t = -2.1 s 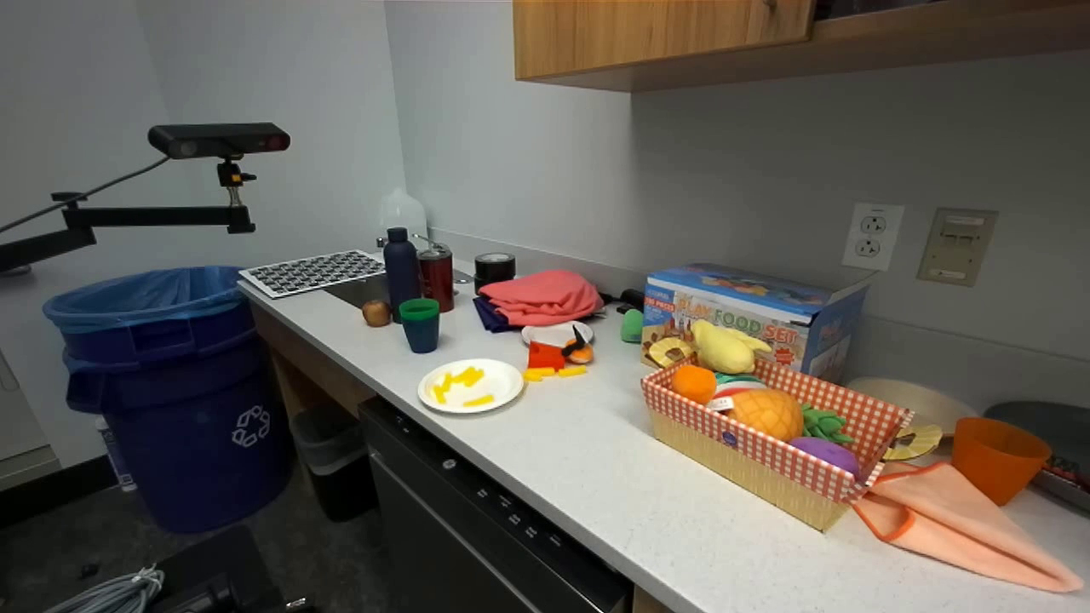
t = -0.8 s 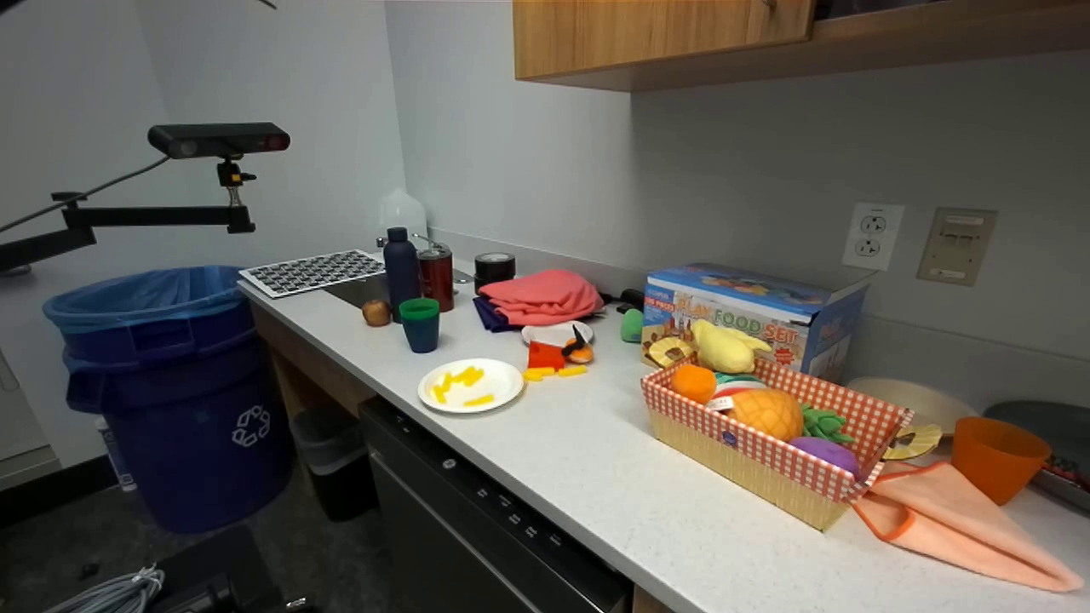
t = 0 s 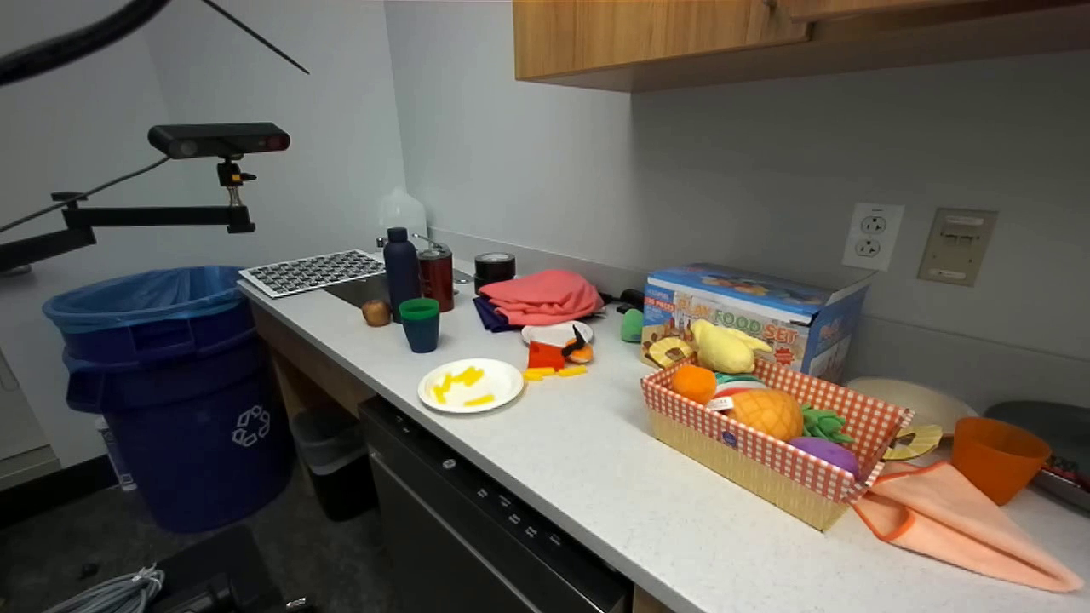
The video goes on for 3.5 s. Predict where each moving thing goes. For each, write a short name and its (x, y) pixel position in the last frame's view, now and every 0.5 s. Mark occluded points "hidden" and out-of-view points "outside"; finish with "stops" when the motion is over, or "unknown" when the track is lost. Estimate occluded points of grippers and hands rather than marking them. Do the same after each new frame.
wooden cabinet door: (860, 7) (909, 12) stops

